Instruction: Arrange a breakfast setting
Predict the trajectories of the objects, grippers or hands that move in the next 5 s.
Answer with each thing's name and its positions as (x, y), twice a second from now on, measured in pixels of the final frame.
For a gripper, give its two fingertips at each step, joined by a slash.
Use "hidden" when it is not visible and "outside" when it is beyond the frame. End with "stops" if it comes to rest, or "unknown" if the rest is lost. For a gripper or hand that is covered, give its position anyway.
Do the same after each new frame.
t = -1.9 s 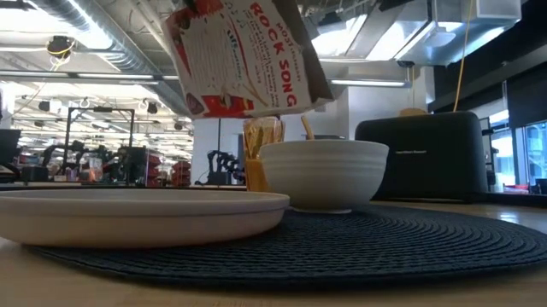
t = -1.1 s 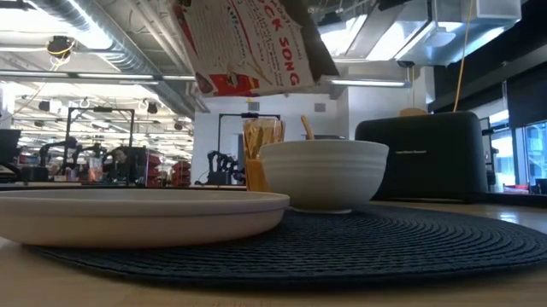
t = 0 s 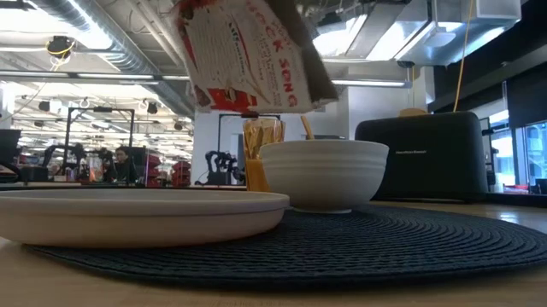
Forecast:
red and white cereal box: (252, 49) (254, 48) (255, 46) (258, 47) (258, 49) (259, 53) (259, 57) (260, 57) (261, 53) (262, 48) (263, 40)
robot's left gripper: (200, 1)/(200, 1) outside outside outside outside outside outside outside outside outside outside
robot's right gripper: outside/(359, 4) (356, 4)/(357, 22) stops

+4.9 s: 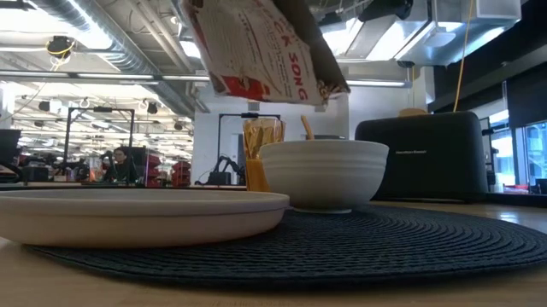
red and white cereal box: (262, 39) (264, 45) (255, 30) (242, 16) (217, 24) (187, 51) (151, 105) (140, 113) (145, 115) (146, 115) (141, 116)
robot's left gripper: outside outside outside outside outside (147, 33)/(147, 33) (121, 101)/(121, 101) (112, 126)/(112, 126) (116, 126)/(124, 126) (130, 46)/(140, 47) outside
robot's right gripper: (360, 2)/(360, 22) (359, 2)/(360, 22) outside/(355, 16) outside/(351, 16) outside outside (331, 3)/(343, 14) (315, 15)/(327, 26) (316, 10)/(328, 24) outside/(377, 9) (380, 10)/(392, 22)

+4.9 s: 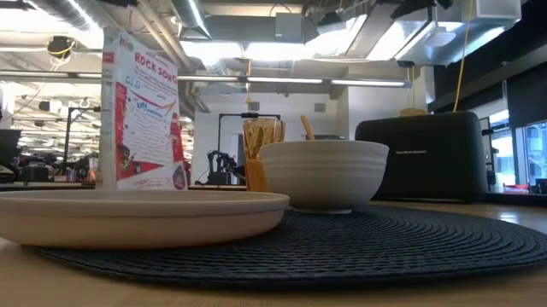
red and white cereal box: (142, 115) (138, 117) (133, 119) (117, 135) (84, 172) stops
robot's left gripper: (130, 4)/(139, 4) outside outside (141, 58)/(153, 61) (154, 86)/(162, 88) (173, 85)/(179, 85) (185, 83)/(189, 83) (184, 84)/(189, 84) (176, 117)/(186, 116) (163, 112)/(181, 107) (140, 119)/(156, 114)
robot's right gripper: (378, 5)/(390, 18) (387, 53)/(400, 62) (369, 56)/(381, 68) (366, 53)/(378, 65) (378, 49)/(390, 61) (380, 48)/(392, 59) (380, 46)/(391, 59) (379, 44)/(390, 58) (370, 54)/(379, 70) (361, 58)/(370, 75) (362, 62)/(373, 78)

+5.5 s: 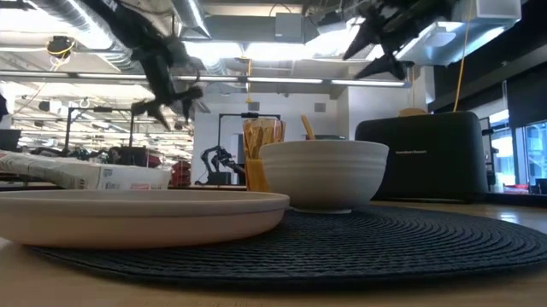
red and white cereal box: (82, 173) (82, 173) (82, 173) (82, 173) (82, 173) (82, 177) (85, 175) (137, 162) (153, 134) (175, 92) (195, 49)
robot's left gripper: (172, 130)/(188, 125) (166, 93)/(183, 88) (128, 117)/(151, 115) (82, 143)/(110, 138) (58, 165)/(84, 159) (60, 186)/(80, 178) (73, 182)/(78, 180) (108, 149)/(110, 148) (124, 117)/(125, 117) (140, 89)/(142, 89) (154, 35)/(155, 35)
robot's right gripper: (344, 60)/(354, 77) (295, 62)/(305, 81) (282, 53)/(292, 72) (291, 58)/(298, 76) (300, 67)/(306, 83) (302, 70)/(308, 86) (301, 69)/(307, 85) (300, 67)/(306, 83) (297, 61)/(302, 77) (291, 42)/(295, 59) (283, 6)/(289, 31)

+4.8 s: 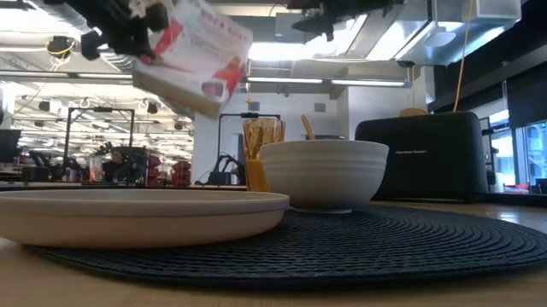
red and white cereal box: (193, 55) (198, 41) (203, 27) (207, 17) (210, 10) (213, 3) (214, 1) (217, 0) (213, 1) (174, 25) (150, 100)
robot's left gripper: (153, 55)/(154, 54) (153, 25)/(154, 24) (158, 19)/(159, 18) (159, 13)/(159, 13) (164, 2)/(164, 2) outside (172, 10)/outside outside outside outside (157, 49)/(157, 49)
robot's right gripper: (289, 9)/(294, 27) outside/(263, 26) outside/(257, 24) (268, 22)/(279, 45) (262, 1)/(264, 32) (255, 1)/(255, 11) outside outside outside outside outside/(287, 3)

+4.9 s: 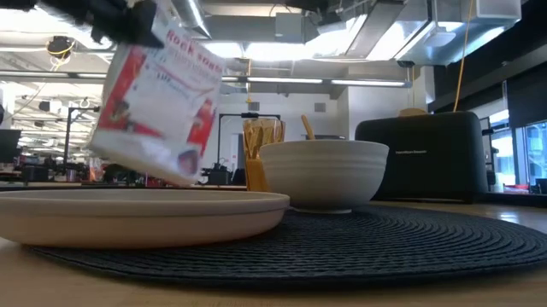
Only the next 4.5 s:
red and white cereal box: (157, 98) (150, 112) (150, 116) (146, 115) stops
robot's left gripper: (163, 44)/(163, 44) (145, 83)/(145, 83) (137, 77)/(143, 76) (135, 36)/(147, 33) (129, 15)/(144, 11) (132, 8)/(146, 2) outside outside outside outside
robot's right gripper: outside/(287, 2) outside/(286, 4) outside/(286, 5) outside/(285, 2) outside outside outside/(298, 18) (352, 54)/(364, 61) (385, 69)/(393, 73) (409, 102)/(415, 105)

